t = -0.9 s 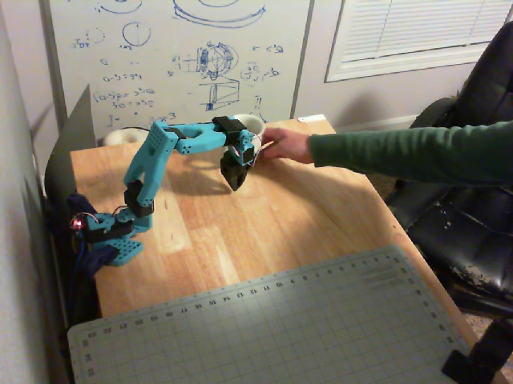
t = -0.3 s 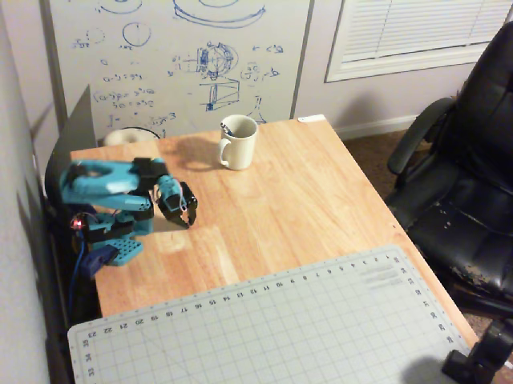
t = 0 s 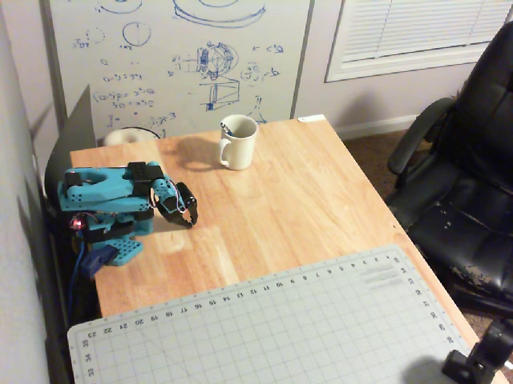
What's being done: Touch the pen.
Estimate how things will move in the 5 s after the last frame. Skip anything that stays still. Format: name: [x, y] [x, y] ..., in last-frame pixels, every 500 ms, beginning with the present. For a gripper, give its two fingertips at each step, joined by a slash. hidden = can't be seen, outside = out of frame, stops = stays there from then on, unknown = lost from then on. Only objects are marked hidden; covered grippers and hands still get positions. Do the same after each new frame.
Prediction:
robot gripper: [191, 227]/[195, 223] [191, 227]/[195, 223] [191, 227]/[195, 223] [196, 201]/[199, 197] [200, 174]/[203, 170] [205, 147]/[208, 143] [208, 135]/[210, 131] [212, 122]/[213, 118] [212, 134]/[215, 129] [214, 118]/[217, 114] [220, 124]/[223, 120]

